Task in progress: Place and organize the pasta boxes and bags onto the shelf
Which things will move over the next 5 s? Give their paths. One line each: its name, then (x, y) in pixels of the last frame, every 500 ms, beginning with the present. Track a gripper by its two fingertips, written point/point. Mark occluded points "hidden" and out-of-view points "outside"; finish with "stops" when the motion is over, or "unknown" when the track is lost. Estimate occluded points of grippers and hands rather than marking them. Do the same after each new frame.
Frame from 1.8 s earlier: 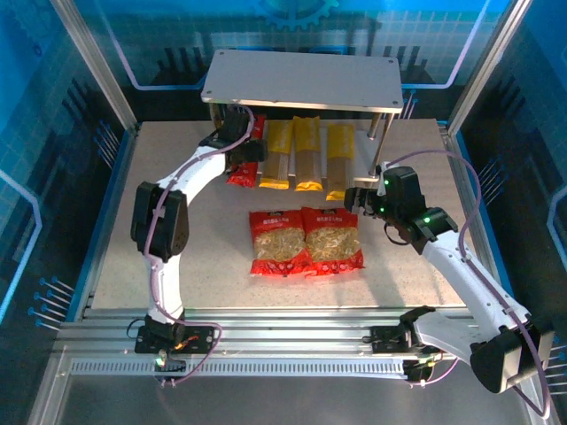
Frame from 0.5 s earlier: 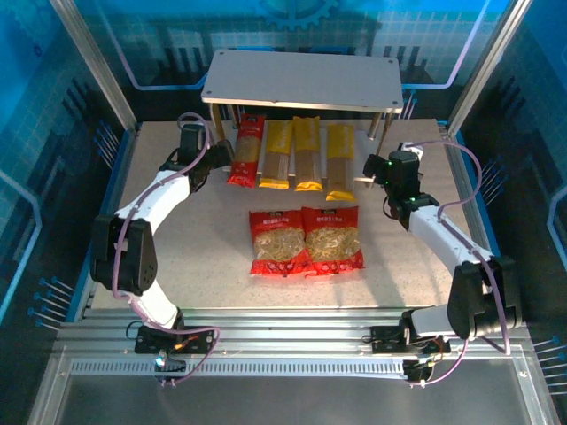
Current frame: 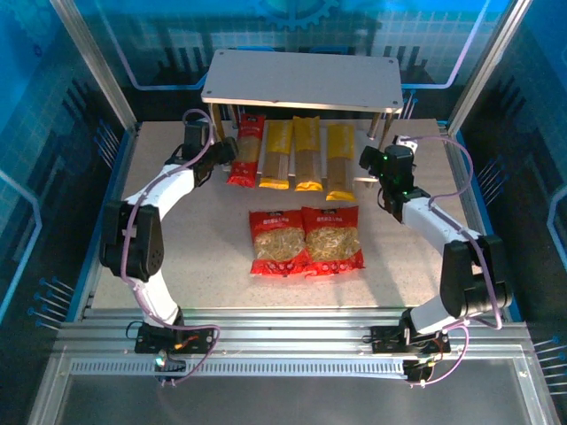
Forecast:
white two-tier shelf: (302, 115) (303, 115) (304, 115) (305, 118) (306, 119) (307, 121) (309, 124) (308, 128) stops
red spaghetti pack: (246, 151) (246, 151) (247, 151) (249, 152) (250, 153) (251, 156) (251, 160) (250, 168) stops
yellow spaghetti pack: (277, 154) (277, 154) (277, 154) (279, 156) (280, 158) (281, 161) (282, 164) (282, 170) stops
yellow spaghetti pack: (307, 154) (307, 154) (308, 154) (309, 157) (311, 159) (312, 161) (313, 164) (313, 169) stops
yellow spaghetti pack: (340, 162) (340, 162) (340, 162) (342, 166) (343, 169) (345, 170) (346, 172) stops
robot's left gripper: (208, 152)/(230, 146) (214, 149)/(227, 145) (218, 150)/(227, 147) (213, 157)/(223, 155) (209, 156)/(229, 152) (222, 145)/(229, 144) (224, 147)/(228, 146) (222, 164)/(226, 164) (214, 170)/(227, 168) (201, 171)/(226, 167) (198, 205)/(224, 198)
robot's right gripper: (372, 151)/(398, 162) (376, 149)/(387, 154) (380, 152)/(381, 152) (382, 158)/(382, 158) (384, 161)/(384, 161) (384, 161)/(385, 161) (385, 162)/(386, 162) (388, 164)/(389, 164) (385, 163)/(391, 165) (378, 157)/(407, 165) (346, 218)/(377, 221)

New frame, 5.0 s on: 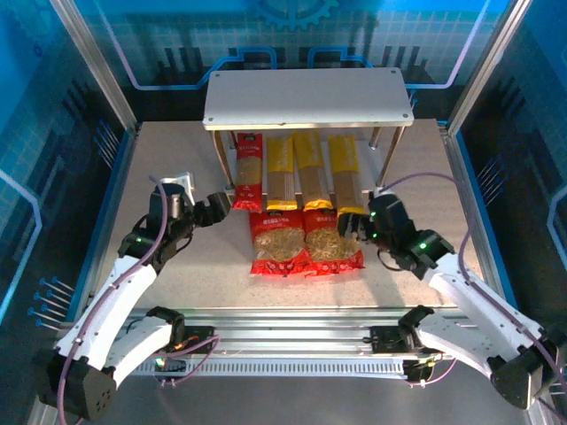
red bag of short pasta: (332, 241) (332, 241) (332, 241) (331, 241) (333, 245) (340, 256) (347, 267) (365, 199) (369, 122) (377, 77) (368, 74)
robot's left gripper: (198, 205)/(224, 199) (205, 216)/(230, 208) (205, 217)/(230, 209) (204, 216)/(229, 208) (203, 217)/(228, 209) (203, 217)/(228, 209) (204, 216)/(229, 208) (205, 211)/(230, 204) (204, 201)/(230, 194) (201, 199)/(227, 192) (198, 199)/(224, 191)
robot's right gripper: (345, 219)/(376, 222) (322, 244)/(354, 243) (321, 241)/(353, 241) (318, 245)/(345, 244) (326, 245)/(332, 245) (330, 254)/(332, 254) (346, 268)/(348, 267) (372, 198)/(374, 198) (368, 117)/(370, 117) (371, 76)/(373, 76) (361, 73)/(363, 72)

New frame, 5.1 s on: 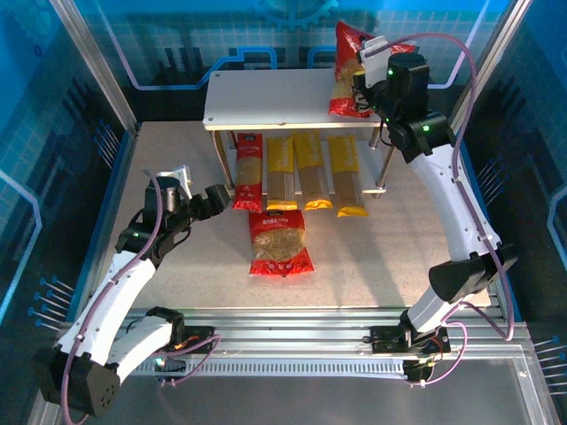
red bag of short pasta: (366, 73) (359, 81) (355, 83) (355, 83) (356, 84) stops
robot's left gripper: (198, 199)/(224, 191) (196, 200)/(223, 192) (195, 202)/(223, 193) (195, 203)/(222, 194) (195, 208)/(222, 199) (213, 228)/(242, 224) (236, 249)/(267, 246) (253, 240)/(285, 238) (258, 243)/(289, 240) (271, 242)/(289, 240) (281, 244)/(285, 244)
robot's right gripper: (360, 74)/(362, 73) (350, 81)/(361, 76) (361, 76)/(390, 69) (377, 74)/(384, 73) (383, 102)/(387, 101) (389, 108)/(420, 108) (355, 158)/(385, 155) (356, 169)/(386, 165) (356, 170)/(386, 164) (361, 171)/(391, 166) (365, 173)/(395, 167)

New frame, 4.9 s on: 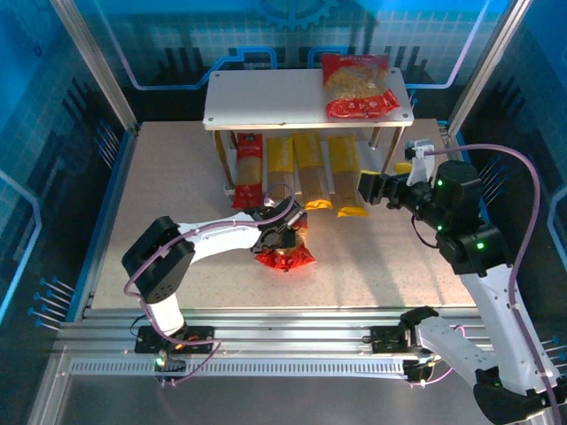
red bag of short pasta: (283, 240) (276, 261) (262, 220) (260, 151) (267, 92) (269, 78) (268, 83) stops
robot's left gripper: (280, 240)/(284, 240) (274, 257)/(277, 258) (258, 214)/(260, 214) (250, 142)/(252, 142) (260, 85)/(262, 85) (261, 70)/(264, 70) (262, 71)/(266, 72) (241, 70)/(277, 75) (222, 89)/(238, 91) (187, 178)/(223, 179) (174, 208)/(207, 205)
robot's right gripper: (364, 172)/(394, 167) (365, 174)/(395, 170) (366, 178)/(396, 177) (355, 181)/(384, 179) (340, 189)/(368, 185) (334, 190)/(362, 186) (333, 190)/(360, 187) (333, 191)/(361, 187) (337, 191)/(366, 188) (375, 199)/(406, 204) (391, 209)/(421, 217)

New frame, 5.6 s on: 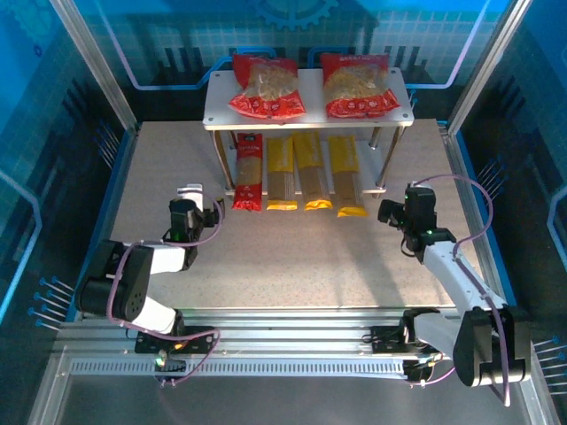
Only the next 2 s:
robot's right gripper: (389, 206)/(418, 214) (385, 201)/(415, 207) (379, 200)/(410, 202) (372, 198)/(402, 196) (373, 198)/(404, 196)

